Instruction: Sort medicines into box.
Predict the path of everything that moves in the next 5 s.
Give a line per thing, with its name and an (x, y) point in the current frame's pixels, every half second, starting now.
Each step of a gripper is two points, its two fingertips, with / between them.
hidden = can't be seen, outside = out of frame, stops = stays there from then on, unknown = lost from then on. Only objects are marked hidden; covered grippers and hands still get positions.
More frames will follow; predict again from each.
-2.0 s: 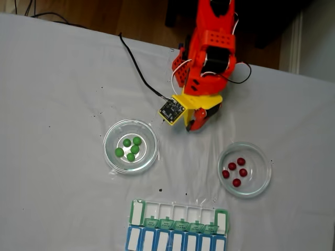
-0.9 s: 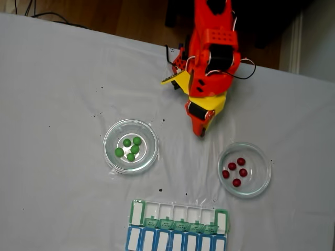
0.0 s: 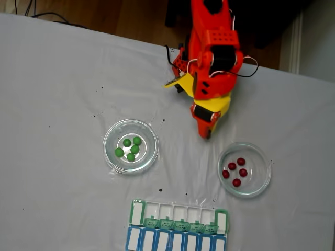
red and yellow gripper: (206, 139)/(208, 136) (209, 149)/(211, 147) (217, 156)/(217, 153) (228, 160)/(227, 157) (240, 164)/(238, 160) (251, 168)/(247, 163) (249, 173)/(244, 166) (249, 176)/(242, 167) (249, 175)/(241, 165) (248, 176)/(240, 166) (246, 177)/(238, 166)

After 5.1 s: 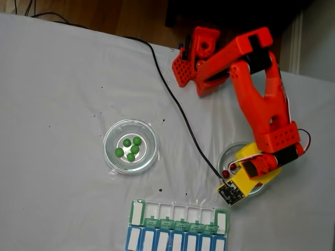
red and yellow gripper: (246, 177)/(238, 166) (244, 177)/(236, 166) (245, 177)/(237, 166) (246, 177)/(238, 167) (246, 178)/(238, 168) (245, 176)/(239, 168) (245, 175)/(240, 168) (246, 175)/(240, 168) (246, 174)/(240, 168) (249, 174)/(244, 167) (237, 177)/(232, 170)

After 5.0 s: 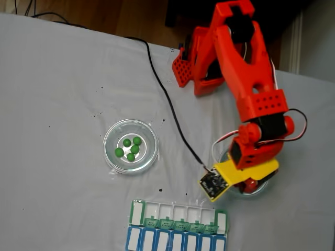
red and yellow gripper: (237, 177)/(232, 170) (218, 195)/(215, 187) (214, 200)/(211, 193) (210, 206)/(207, 198) (206, 211)/(204, 203) (206, 215)/(204, 207) (207, 216)/(204, 208) (207, 217)/(204, 209) (208, 219)/(204, 210) (209, 221)/(204, 210) (212, 219)/(207, 208)

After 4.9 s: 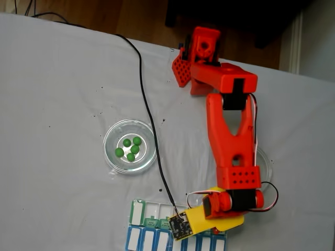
red pill: hidden (229, 166) hidden hidden hidden hidden hidden hidden hidden hidden (234, 157)
red pill: hidden (226, 174) hidden hidden (226, 174) (226, 174) (226, 174) (226, 174) hidden (227, 159) (227, 159)
red pill: hidden hidden (237, 183) (237, 183) (237, 183) (237, 183) (237, 183) (235, 179) (233, 175) hidden (228, 167)
red and yellow gripper: (210, 220)/(205, 209) (218, 216)/(215, 205) (234, 184)/(231, 173) (238, 169)/(234, 158) (235, 164)/(232, 153) (235, 163)/(232, 152) (236, 163)/(232, 152) (236, 165)/(232, 153) (237, 165)/(233, 153) stops

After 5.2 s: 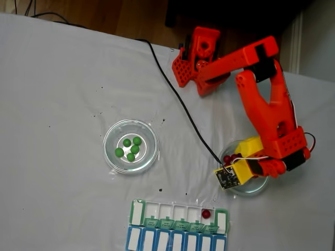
red and yellow gripper: (239, 167)/(234, 155) (237, 167)/(232, 155) (236, 166)/(231, 155) (235, 165)/(231, 155) (235, 163)/(231, 155) (235, 162)/(231, 155) (235, 161)/(231, 154) (234, 161)/(231, 154) (231, 170)/(229, 163) (214, 186)/(213, 178) (197, 202)/(197, 194)

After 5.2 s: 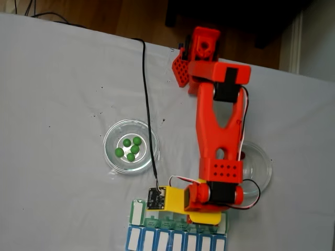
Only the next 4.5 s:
red and yellow gripper: (191, 208)/(191, 200) (193, 215)/(194, 207) (193, 218)/(194, 208) (193, 220)/(194, 207) (196, 216)/(197, 204) (211, 199)/(211, 186) (225, 181)/(225, 168) (236, 166)/(235, 154) (235, 165)/(235, 152) (233, 165)/(236, 152)

